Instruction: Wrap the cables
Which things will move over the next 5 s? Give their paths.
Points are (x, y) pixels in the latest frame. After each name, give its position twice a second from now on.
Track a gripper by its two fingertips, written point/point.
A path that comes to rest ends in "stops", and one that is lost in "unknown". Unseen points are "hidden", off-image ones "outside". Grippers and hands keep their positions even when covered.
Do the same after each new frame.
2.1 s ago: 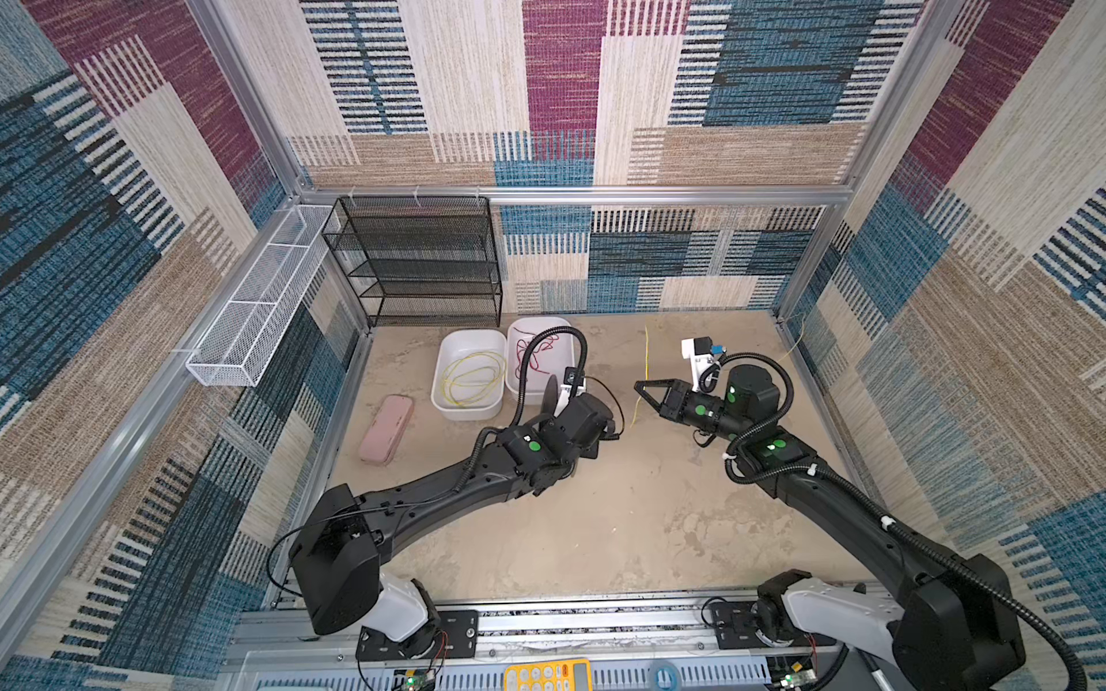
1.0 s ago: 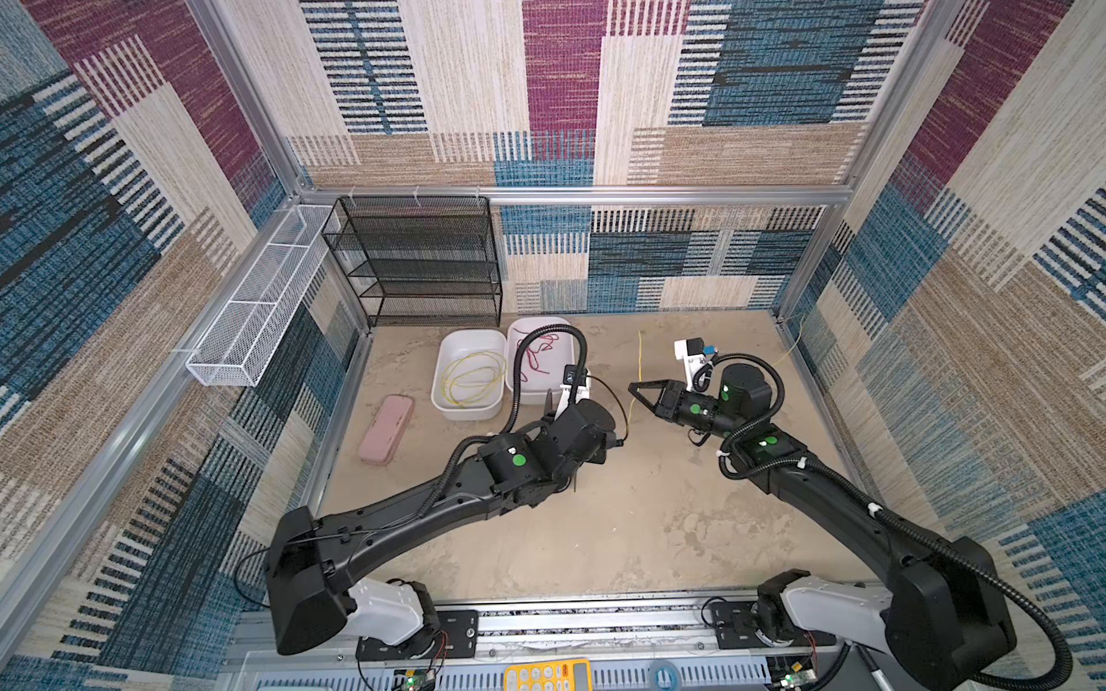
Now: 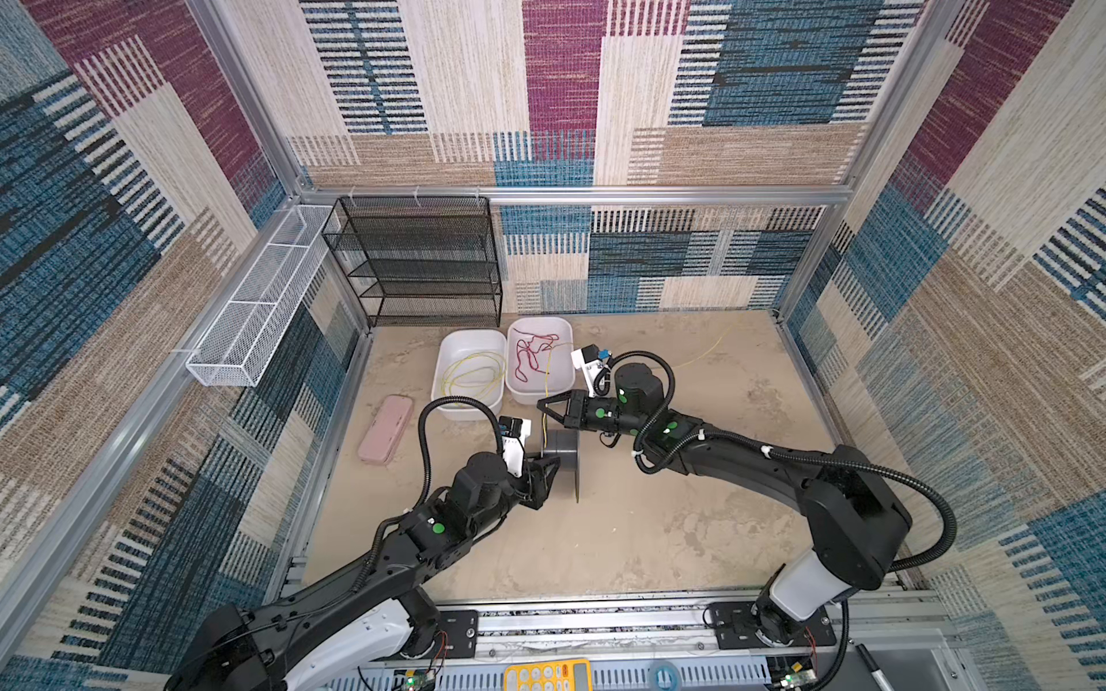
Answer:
robot's left gripper: (541, 455)/(559, 460) (538, 439)/(556, 443) (537, 424)/(553, 426) (537, 438)/(555, 440) (542, 439)/(557, 444) (542, 441)/(558, 447) (546, 440)/(556, 444) (548, 441)/(549, 442) (541, 443)/(543, 444) (535, 445)/(538, 446) (516, 442)/(519, 443)
robot's right gripper: (538, 405)/(539, 405) (541, 410)/(542, 410) (542, 412)/(542, 413) (541, 412)/(542, 412) (547, 413)/(547, 413) (547, 420)/(548, 420) (546, 421)/(546, 421) (543, 420)/(544, 420) (542, 414)/(547, 416) (570, 394)/(581, 399) (681, 351)/(700, 361)

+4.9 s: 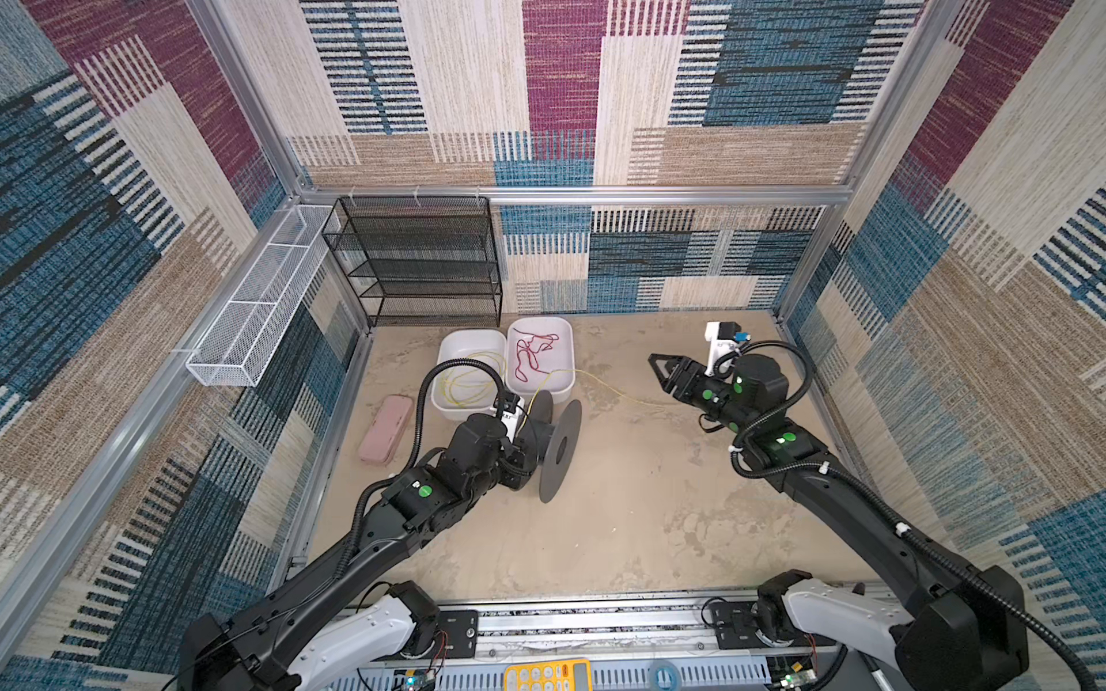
gray cable spool: (546, 444) (541, 444) (539, 446) (536, 442) (522, 422) (513, 371) (490, 302) (493, 260) (512, 273) (532, 299) (556, 330)
yellow cable: (626, 396) (627, 399) (633, 401) (634, 396) (622, 373) (598, 376) (581, 386) (592, 390) (613, 376) (633, 339) (658, 291)
robot's left gripper: (519, 441)/(522, 442) (512, 442)/(514, 443) (510, 443)/(512, 444) (505, 441)/(507, 442) (484, 428)/(486, 429) (485, 375)/(488, 376) (463, 310)/(466, 309) (469, 269)/(472, 268) (496, 273)/(499, 273) (513, 293)/(516, 293) (534, 324)/(537, 325)
robot's right gripper: (651, 357)/(666, 364) (741, 342)/(763, 362) (751, 358)/(764, 375) (752, 357)/(752, 358) (742, 339)/(743, 340) (715, 379)/(715, 380) (670, 400)/(671, 400) (659, 386)/(660, 386) (668, 359)/(669, 359) (671, 307)/(672, 307) (662, 235)/(663, 235)

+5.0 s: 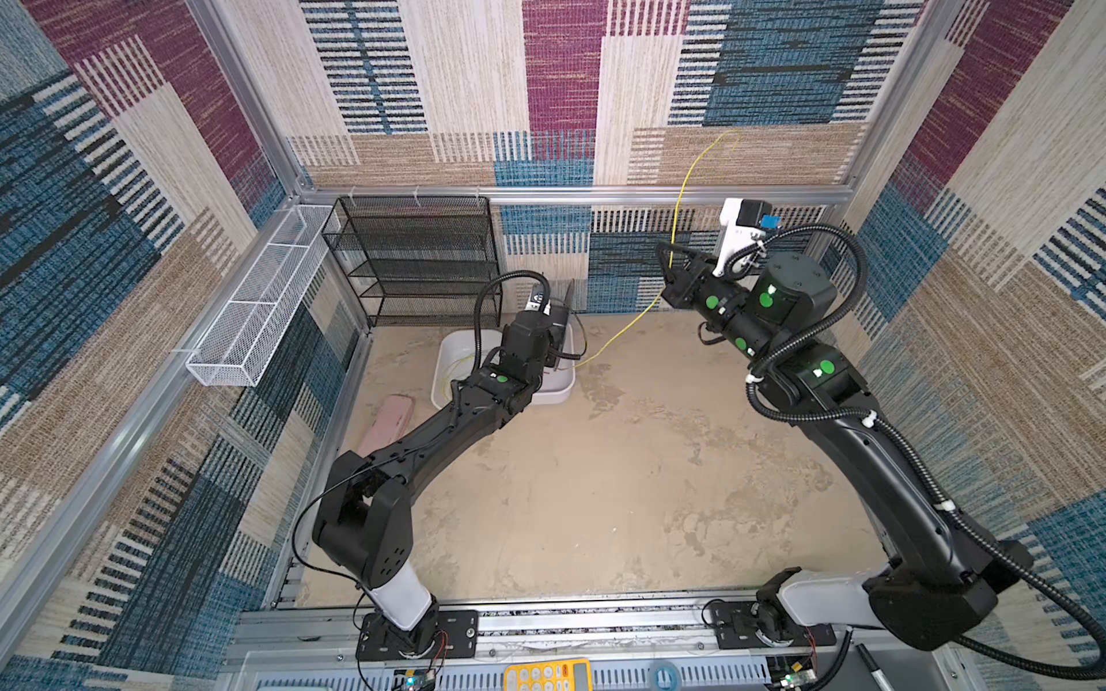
gray cable spool: (555, 326) (571, 371) (583, 402) (577, 413) (567, 418) (556, 427) (553, 427) (568, 390) (583, 353) (579, 340) (566, 362)
yellow cable: (657, 295) (673, 245) (677, 262) (652, 305) (638, 321) (625, 340) (622, 352) (623, 346) (624, 341) (616, 339) (607, 344)
robot's left gripper: (531, 322)/(534, 323) (547, 374)/(550, 375) (561, 416)/(563, 417) (544, 437)/(547, 438) (531, 444)/(533, 445) (520, 450)/(522, 452) (513, 445)/(516, 446) (529, 412)/(531, 413) (542, 361)/(544, 362) (537, 340)/(540, 340) (526, 369)/(528, 369)
robot's right gripper: (659, 244)/(660, 245) (693, 170)/(694, 170) (705, 173)/(706, 173) (695, 196)/(696, 197) (686, 221)/(686, 222) (677, 246)/(678, 246) (677, 277)/(678, 277) (679, 322)/(679, 323) (666, 368)/(666, 368) (643, 388)/(643, 389) (661, 343)/(665, 353)

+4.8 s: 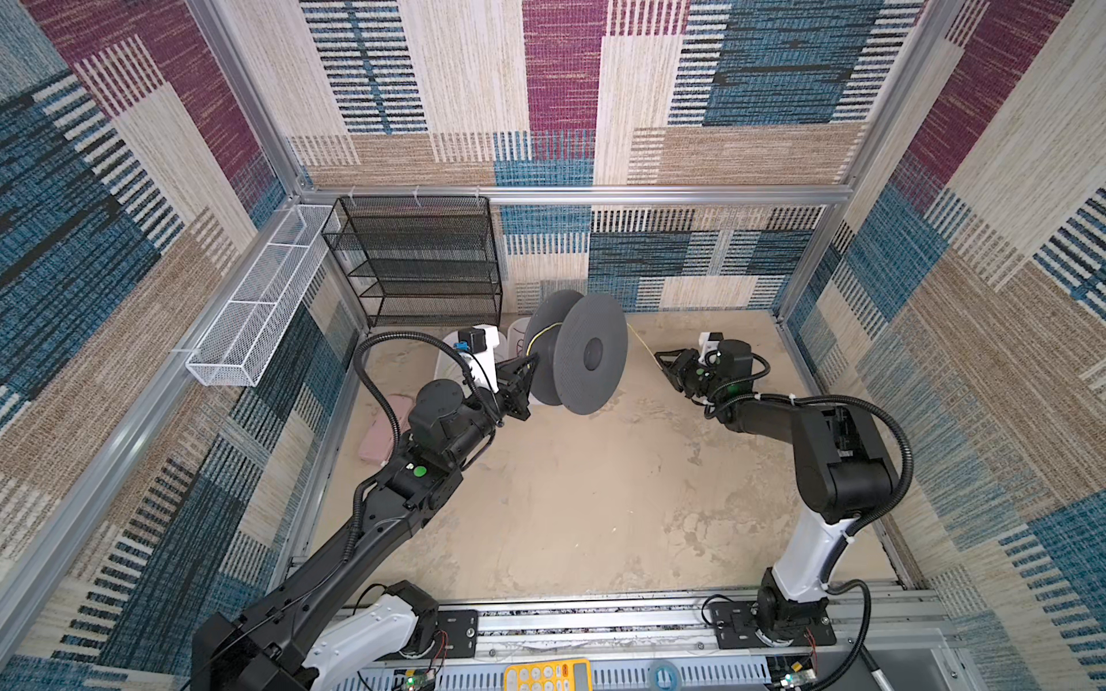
gray cable spool: (575, 351) (548, 385) (571, 403) (593, 389) (629, 339) (643, 327) (644, 340) (608, 381) (577, 414) (564, 460) (556, 489)
yellow cable: (613, 335) (594, 363) (605, 370) (621, 359) (651, 322) (666, 309) (671, 312) (645, 349) (625, 381) (608, 420) (597, 443)
robot's left gripper: (533, 355)/(536, 355) (515, 385)/(518, 385) (529, 401)/(531, 402) (549, 383)/(551, 384) (584, 347)/(586, 349) (619, 293)/(621, 295) (598, 322)/(599, 324) (559, 385)/(561, 386) (534, 410)/(536, 411) (523, 452)/(524, 454) (514, 478)/(516, 479)
robot's right gripper: (655, 355)/(658, 363) (673, 329)/(678, 343) (686, 332)/(693, 348) (692, 329)/(700, 345) (703, 358)/(710, 375) (725, 359)/(730, 376) (728, 341)/(731, 358) (713, 386)/(716, 405) (741, 375)/(748, 396) (737, 357)/(741, 380) (699, 354)/(701, 376)

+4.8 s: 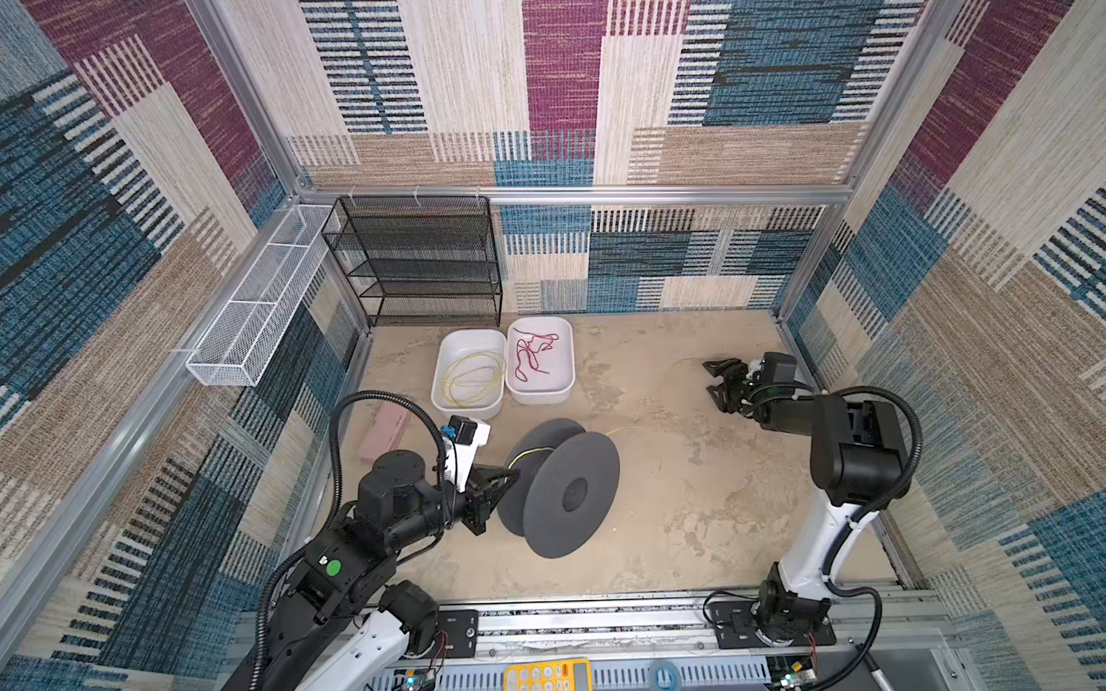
gray cable spool: (558, 485) (554, 492) (550, 499) (539, 471) (541, 366) (537, 276) (512, 215) (508, 185) (529, 218) (543, 269) (546, 293)
yellow cable: (600, 442) (594, 444) (589, 446) (582, 424) (588, 342) (590, 292) (586, 284) (586, 295) (594, 320) (611, 315) (619, 299)
robot's left gripper: (517, 471)/(519, 473) (512, 481)/(514, 482) (509, 484)/(511, 485) (496, 467)/(498, 468) (496, 370)/(499, 370) (493, 295)/(495, 295) (472, 229)/(474, 228) (474, 197)/(477, 196) (514, 216)/(516, 216) (527, 257)/(530, 257) (531, 283)/(534, 283)
robot's right gripper: (705, 363)/(709, 386) (694, 353)/(695, 373) (689, 351)/(689, 361) (698, 366)/(698, 367) (718, 390)/(718, 391) (719, 413)/(720, 414) (693, 426)/(694, 427) (678, 419)/(680, 420) (687, 375)/(688, 376) (698, 313)/(699, 313) (709, 286)/(710, 286)

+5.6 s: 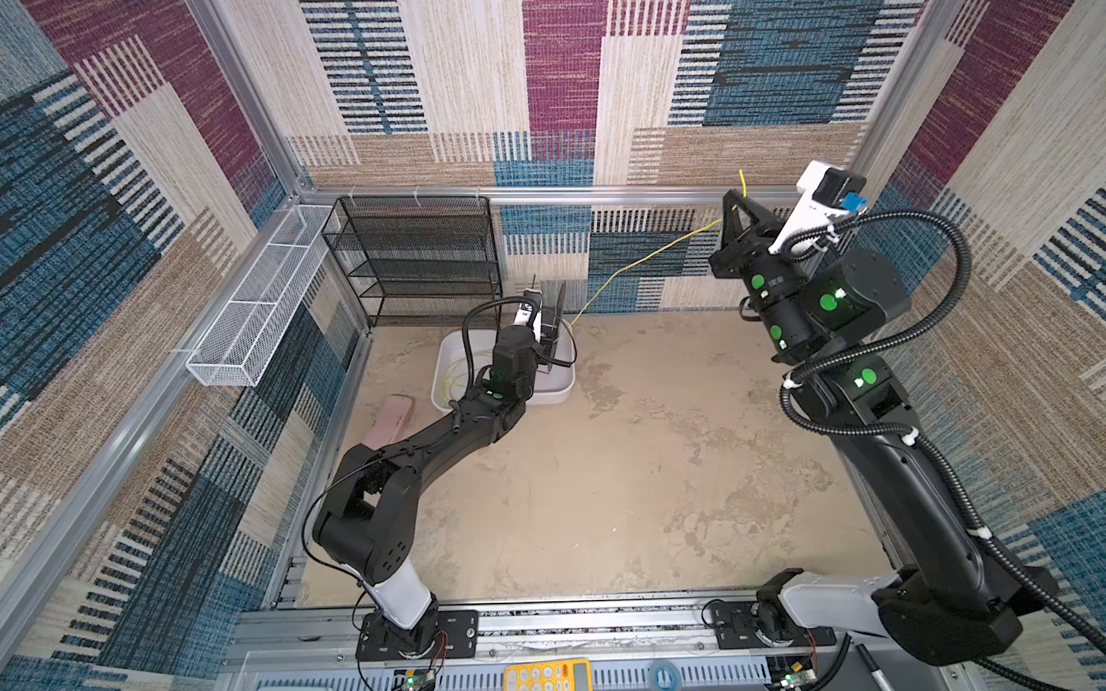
gray cable spool: (546, 326) (553, 352) (549, 387) (524, 415) (541, 417) (563, 370) (559, 299) (545, 261) (555, 266) (580, 307) (588, 344)
yellow cable: (626, 271) (637, 269) (616, 319) (583, 357) (594, 369) (608, 345) (599, 307) (586, 296) (588, 314) (603, 338) (615, 333)
robot's left gripper: (526, 314)/(529, 315) (536, 346)/(538, 347) (525, 393)/(528, 395) (487, 421)/(490, 424) (497, 426)/(499, 428) (530, 380)/(532, 381) (514, 289)/(516, 289) (496, 255)/(498, 254) (534, 250)/(536, 249) (572, 279)/(574, 280) (580, 332)/(582, 333)
robot's right gripper: (729, 194)/(731, 194) (763, 127)/(765, 128) (715, 191)/(716, 191) (677, 254)/(677, 255) (704, 277)/(704, 278) (733, 315)/(733, 316) (697, 364)/(697, 365) (645, 387)/(645, 387) (619, 386)/(619, 387) (629, 345)/(630, 345) (677, 268)/(678, 269)

